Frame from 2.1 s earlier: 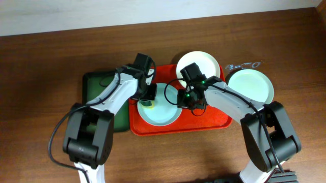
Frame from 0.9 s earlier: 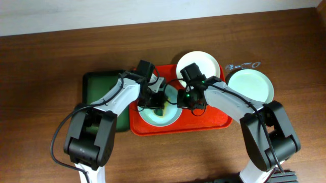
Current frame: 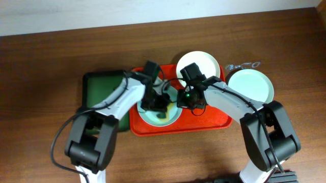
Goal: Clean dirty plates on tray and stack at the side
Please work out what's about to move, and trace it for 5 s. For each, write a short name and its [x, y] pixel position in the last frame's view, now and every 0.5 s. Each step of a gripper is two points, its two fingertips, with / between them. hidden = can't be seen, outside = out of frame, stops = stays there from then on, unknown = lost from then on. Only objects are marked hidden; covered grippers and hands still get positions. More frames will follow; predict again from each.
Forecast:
green and yellow sponge: [165, 112] [143, 108] [122, 103] [105, 100] stops
light blue plate: [159, 105] [159, 105] [159, 105] [159, 105] [159, 105] [159, 105] [147, 100] [133, 93] [122, 89] [118, 90] [108, 86]
robot's left gripper: [166, 111]/[166, 111] [101, 88]/[101, 88] [96, 100]/[111, 97] [77, 83]/[101, 76] [64, 84]/[88, 75] [64, 84]/[88, 75] [64, 84]/[88, 75] [64, 84]/[88, 75] [64, 84]/[88, 75] [63, 78]/[87, 68] [52, 76]/[76, 65]
robot's right gripper: [182, 105]/[182, 105] [182, 105]/[182, 105] [182, 105]/[182, 105] [179, 107]/[187, 108] [181, 108]/[186, 109] [180, 107]/[181, 107] [180, 98]/[180, 98] [166, 82]/[166, 82] [144, 88]/[144, 88] [143, 87]/[143, 87] [137, 80]/[137, 80]

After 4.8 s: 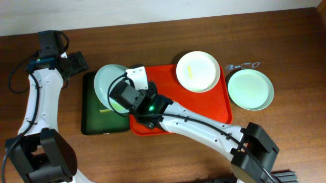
light blue plate: [115, 88] [97, 82] [103, 84] [148, 74] [219, 69] [250, 87] [253, 91] stops
white plate: [198, 72] [198, 72] [198, 72] [198, 72] [198, 72] [198, 72] [198, 72] [196, 73] [187, 81] [178, 89] [170, 97]
robot's right gripper: [139, 84]/[139, 84] [119, 77]/[119, 77] [117, 78]/[117, 78] [148, 74]/[149, 74] [245, 78]/[245, 78] [276, 96]/[277, 96] [272, 90]/[292, 103] [222, 67]/[234, 67] [216, 69]/[223, 69] [204, 88]/[204, 88] [188, 102]/[188, 102]

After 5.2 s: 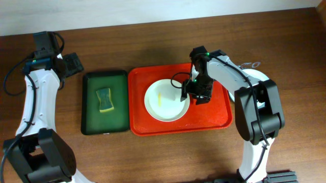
green and yellow sponge: [105, 100] [105, 100] [105, 100] [105, 100] [105, 100] [105, 100] [105, 100] [104, 96] [101, 83] [115, 88] [143, 88]
white plate: [167, 100] [167, 100] [167, 100] [167, 100] [167, 100] [167, 100] [167, 100] [167, 100] [164, 101] [159, 102] [156, 104]
robot's left gripper: [52, 76]/[76, 65] [50, 72]/[74, 61] [71, 95]/[93, 84] [94, 99]/[115, 93] [98, 100]/[114, 97] [99, 103]/[111, 100] [101, 103]/[108, 101] [100, 91]/[100, 91] [98, 83]/[98, 83] [109, 89]/[109, 89] [143, 88]/[143, 88]
robot's right gripper: [181, 101]/[195, 104] [184, 94]/[195, 96] [185, 98]/[191, 98] [186, 98]/[192, 98] [186, 98]/[193, 98] [186, 98]/[193, 98] [186, 98]/[193, 98] [185, 98]/[194, 99] [186, 102]/[186, 102] [179, 102]/[179, 102] [177, 105]/[177, 105]

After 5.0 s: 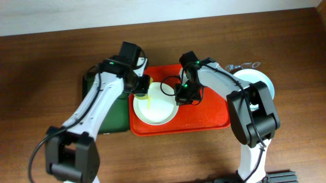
green and yellow sponge: [143, 88] [145, 101] [146, 99] [149, 102] [149, 103] [142, 99] [121, 97] [112, 101] stops
white plate: [156, 104] [156, 104] [156, 104] [156, 104] [156, 104] [156, 104] [156, 104] [156, 104] [156, 104] [158, 102] [153, 92]
robot's left gripper: [143, 88]/[143, 88] [149, 102]/[149, 102] [142, 94]/[142, 94] [158, 106]/[158, 106] [150, 105]/[150, 105] [145, 95]/[145, 95] [111, 98]/[111, 98] [83, 81]/[107, 74] [40, 87]/[65, 72] stops
robot's right gripper: [177, 105]/[177, 105] [177, 105]/[177, 105] [177, 105]/[177, 105] [177, 105]/[177, 105] [177, 104]/[177, 104] [177, 104]/[177, 104] [175, 104]/[178, 105] [172, 104]/[182, 105] [176, 105]/[180, 105] [177, 105]/[177, 105] [183, 93]/[183, 93]

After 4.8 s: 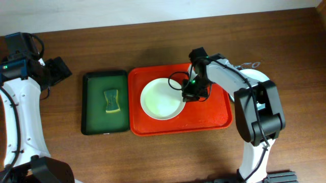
white plate: [163, 99] [139, 81] [113, 89] [101, 86] [111, 79] [129, 73] [214, 72] [249, 83] [250, 88] stops
robot's right gripper: [184, 101]/[184, 101] [161, 82]/[161, 82] [135, 87]/[135, 87] [119, 78]/[119, 78] [121, 76]/[121, 75] [131, 78]/[131, 78] [247, 74]/[247, 74] [272, 96]/[279, 102] [235, 104]/[258, 109] [214, 107]/[238, 106] [234, 92]/[265, 90]

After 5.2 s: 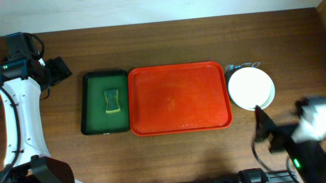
robot's left gripper: [40, 87]/[65, 72] [40, 87]/[65, 72] [40, 87]/[65, 72] [40, 87]/[65, 72] [40, 87]/[65, 72] [13, 96]/[50, 78] [28, 181]/[63, 165] [37, 123]/[71, 120] [74, 124]/[98, 117] [74, 123]/[101, 119] [73, 123]/[101, 119]
robot's right gripper: [258, 106]/[297, 102] [262, 116]/[303, 109] [226, 102]/[255, 96] [219, 109]/[244, 104] stops

